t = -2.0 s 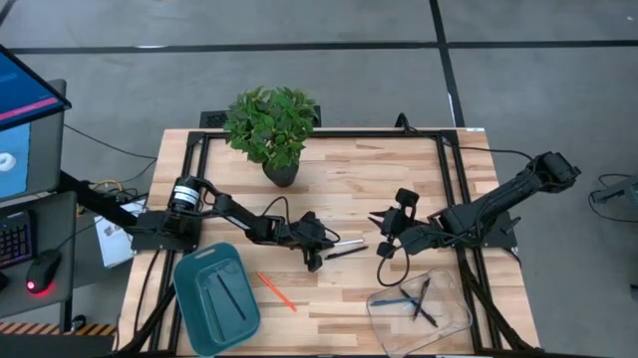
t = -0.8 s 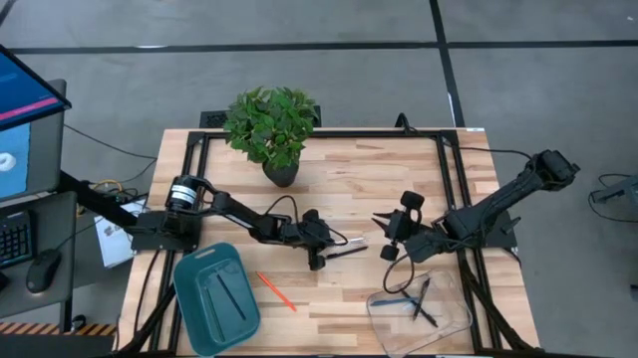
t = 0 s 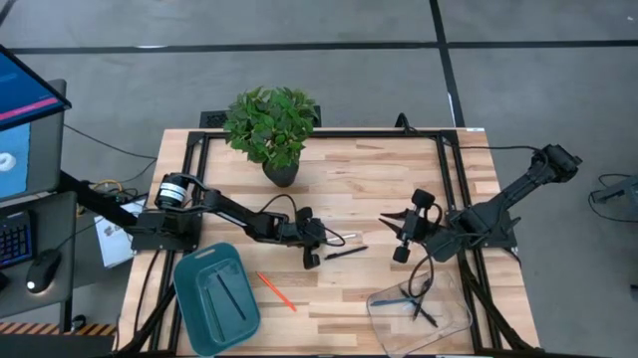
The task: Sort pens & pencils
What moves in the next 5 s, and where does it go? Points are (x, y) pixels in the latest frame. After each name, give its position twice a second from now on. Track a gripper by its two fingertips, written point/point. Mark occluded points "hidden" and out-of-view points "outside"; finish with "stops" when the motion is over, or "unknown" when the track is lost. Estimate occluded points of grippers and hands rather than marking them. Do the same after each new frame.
white pen: (335, 238) (339, 242) (342, 247) (344, 249) (345, 250) (346, 250) (347, 250) (348, 250) (346, 246) (343, 241) (340, 239)
robot's left gripper: (325, 241)/(325, 241) (324, 246)/(324, 246) (327, 251)/(327, 251) (328, 250)/(329, 254) (328, 251)/(328, 253) (330, 253)/(330, 253) (331, 252)/(331, 252) (334, 249)/(334, 249) (335, 246)/(335, 246) (331, 240)/(331, 240) (332, 240)/(332, 240)

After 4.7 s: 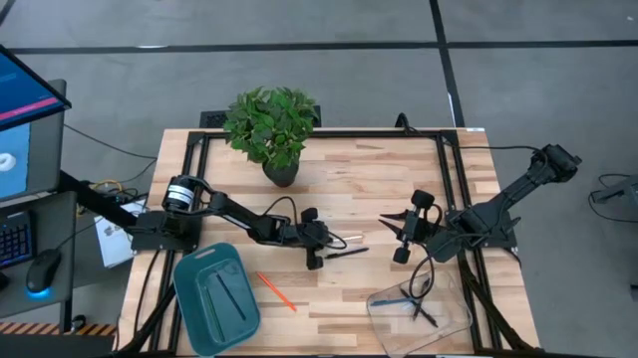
robot's right gripper: (379, 219)/(381, 215) (378, 226)/(379, 221) (370, 230)/(371, 225) (368, 240)/(368, 236) (364, 242)/(364, 234) (362, 239)/(362, 232) (361, 236)/(360, 228) (352, 240)/(351, 233) (352, 243)/(351, 235) (354, 242)/(353, 235) (349, 239)/(348, 232)

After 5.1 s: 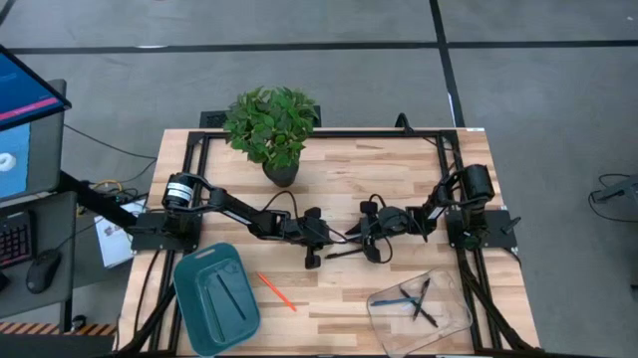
robot's left gripper: (331, 244)/(331, 244) (331, 244)/(331, 244) (331, 244)/(331, 244) (331, 244)/(331, 244) (331, 244)/(331, 244) (331, 241)/(331, 241) (330, 239)/(330, 239) (332, 237)/(332, 241) (315, 223)/(316, 230) (303, 227)/(304, 234) (298, 227)/(299, 234)

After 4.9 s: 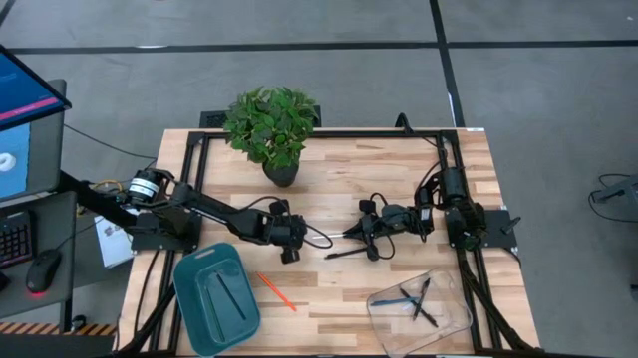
white pen: (333, 236) (333, 236) (337, 232) (341, 228) (345, 225) (351, 220) (352, 215) (352, 211) (354, 216) (367, 258) (372, 287)
robot's right gripper: (346, 234)/(346, 232) (346, 234)/(346, 232) (346, 234)/(346, 232) (353, 228)/(353, 226) (355, 225)/(355, 224) (361, 219)/(361, 218) (363, 212)/(363, 210) (362, 186)/(362, 184) (367, 214)/(366, 212) (380, 253)/(379, 251) (387, 280)/(386, 277)

